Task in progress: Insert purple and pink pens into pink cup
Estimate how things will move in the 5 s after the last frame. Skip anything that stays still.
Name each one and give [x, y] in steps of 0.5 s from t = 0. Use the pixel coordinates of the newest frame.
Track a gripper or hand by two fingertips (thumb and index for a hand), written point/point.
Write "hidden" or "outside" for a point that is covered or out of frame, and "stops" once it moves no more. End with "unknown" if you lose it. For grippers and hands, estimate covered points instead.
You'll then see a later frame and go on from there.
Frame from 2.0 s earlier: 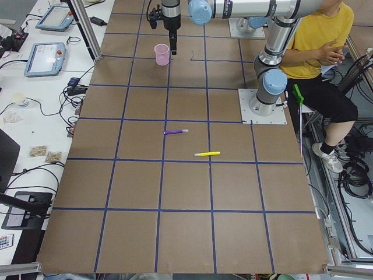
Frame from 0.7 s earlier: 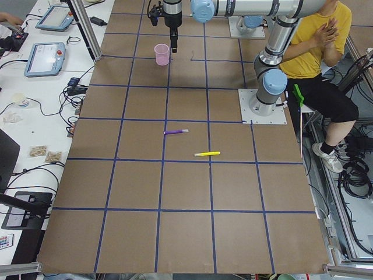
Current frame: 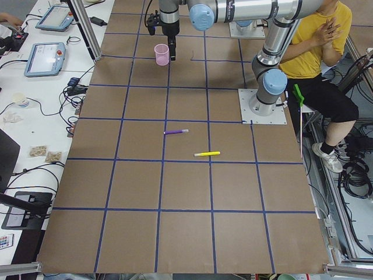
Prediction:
purple pen: [176, 132] [176, 132] [176, 132] [176, 132] [176, 132] [176, 132] [176, 132] [176, 132] [176, 129] [176, 125] [176, 121]
pink pen: hidden [171, 6] [171, 6] [171, 6] [171, 6] [171, 4] [171, 2] hidden [170, 7] [170, 13] [168, 27]
hand of person in yellow on the left: [326, 24]/[336, 19] [329, 24]/[340, 21] [328, 24]/[340, 20] [326, 23]/[336, 17] [327, 24]/[337, 18] [327, 24]/[337, 21] [325, 24]/[336, 24] [330, 33]/[341, 32] [335, 35]/[346, 34] [335, 34]/[347, 32] [334, 42]/[343, 43]
hand of person in yellow on the right: [329, 24]/[335, 18] [333, 24]/[341, 21] [332, 25]/[341, 22] [329, 25]/[338, 21] [330, 27]/[338, 22] [330, 27]/[337, 23] [328, 27]/[335, 24] [333, 35]/[341, 32] [341, 35]/[351, 32] [341, 34]/[351, 32] [336, 43]/[343, 43]
robot's left gripper: [173, 60]/[173, 48] [173, 77]/[172, 64] [173, 94]/[172, 79] [172, 106]/[170, 91] [173, 127]/[170, 112] [174, 133]/[171, 118] [173, 135]/[170, 121] [172, 135]/[170, 124] [172, 131]/[171, 128] [171, 129]/[170, 126] [171, 123]/[170, 121]
robot's right gripper: outside outside [172, 4]/[162, 6] [174, 8]/[166, 11] [176, 9]/[169, 11] [173, 10]/[171, 11] [172, 6]/[170, 7] [171, 3]/[169, 3] [171, 7]/[169, 7] [172, 22]/[169, 21] [167, 28]/[165, 29]

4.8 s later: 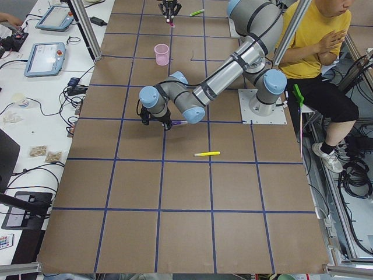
purple pen: [176, 123] [176, 118] [176, 113] [176, 108] [176, 106] [176, 102] [176, 99] [174, 90] [171, 81] [165, 68] [160, 56]
pink pen: [170, 20] [165, 35] hidden hidden hidden hidden hidden hidden hidden [163, 54] [163, 54]
green-handled reacher stick: [301, 121] [301, 121] [301, 121] [301, 121] [302, 123] [301, 125] [300, 126] [300, 127] [299, 127] [298, 127] [309, 118]
hand of person in yellow on the left: [333, 32]/[345, 31] [334, 54]/[340, 59] [320, 73]/[320, 79] [303, 91]/[299, 98] [304, 92]/[300, 99] [301, 92]/[297, 99] [298, 92]/[294, 99] [297, 92]/[293, 99] [296, 93]/[292, 100] [297, 93]/[292, 100] [297, 89]/[293, 97]
hand of person in yellow on the right: [336, 35]/[346, 32] [335, 54]/[339, 58] [332, 60]/[330, 64] [329, 64]/[321, 68] [329, 55]/[321, 57] [323, 63]/[316, 66] [316, 73]/[311, 78] [314, 78]/[311, 84] [313, 83]/[311, 89] stops
robot's left gripper: [171, 126]/[170, 123] [171, 120]/[171, 118] [170, 114]/[170, 111] [171, 110]/[171, 108] [171, 108]/[171, 106] [171, 105]/[171, 102] [171, 100]/[171, 98] [169, 95]/[169, 93] [167, 84]/[167, 82] [163, 73]/[163, 71] [150, 48]/[151, 45]
robot's right gripper: [170, 24]/[168, 24] [165, 35]/[162, 36] [160, 45]/[157, 45] [160, 45]/[154, 45] [162, 36]/[150, 34] [173, 13]/[162, 8] outside outside outside stops

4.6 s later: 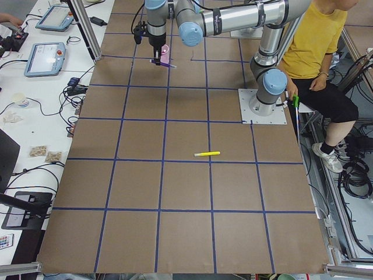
purple pen: [163, 64] [159, 53] [156, 43] [153, 36] [154, 41] [157, 46] [160, 50] stops
green-handled reacher stick: [298, 127] [314, 114] [329, 100] [341, 90] hidden hidden hidden hidden hidden hidden hidden
hand of person in yellow on the left: [297, 93]/[292, 100] [298, 88]/[294, 95] [298, 82]/[295, 90] [317, 74]/[315, 82] [371, 65]/[372, 72] [372, 73]/[372, 80] [372, 80]/[371, 88] [366, 86]/[365, 93] [360, 89]/[359, 96] [358, 88]/[357, 95] [356, 86]/[356, 93]
hand of person in yellow on the right: [313, 83]/[310, 89] [314, 81]/[311, 87] [314, 80]/[312, 85] [318, 66]/[315, 72] [330, 28]/[321, 34] outside outside outside outside outside [367, 34]/[371, 40]
robot's left gripper: [158, 65]/[158, 63] [149, 41]/[149, 39] [148, 34]/[149, 31] [148, 37]/[148, 35] [150, 40]/[150, 37] [153, 43]/[154, 41] [153, 48]/[154, 40] [154, 46]/[155, 34] [162, 44]/[163, 33] [175, 45]/[176, 33] [183, 44]/[185, 33]

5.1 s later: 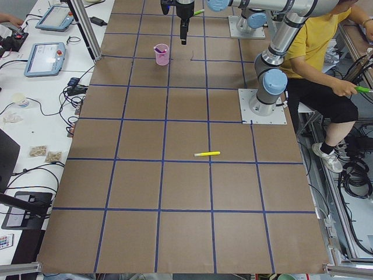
hand of person in yellow on the right: [367, 34]/[371, 40] [366, 29]/[371, 34] [366, 24]/[370, 29] outside outside outside outside outside outside outside outside
robot's left gripper: [184, 45]/[186, 33] [179, 49]/[181, 38] [167, 47]/[170, 35] [165, 47]/[167, 35] [165, 47]/[167, 35] [166, 48]/[168, 36] [166, 48]/[168, 35] [166, 48]/[168, 36] [167, 49]/[169, 37] [169, 51]/[170, 38] [170, 51]/[171, 38]
robot's right gripper: outside outside outside outside [170, 2]/outside [163, 25]/[166, 17] [160, 45]/[167, 38] [162, 52]/[168, 46] [165, 54]/[169, 49] stops

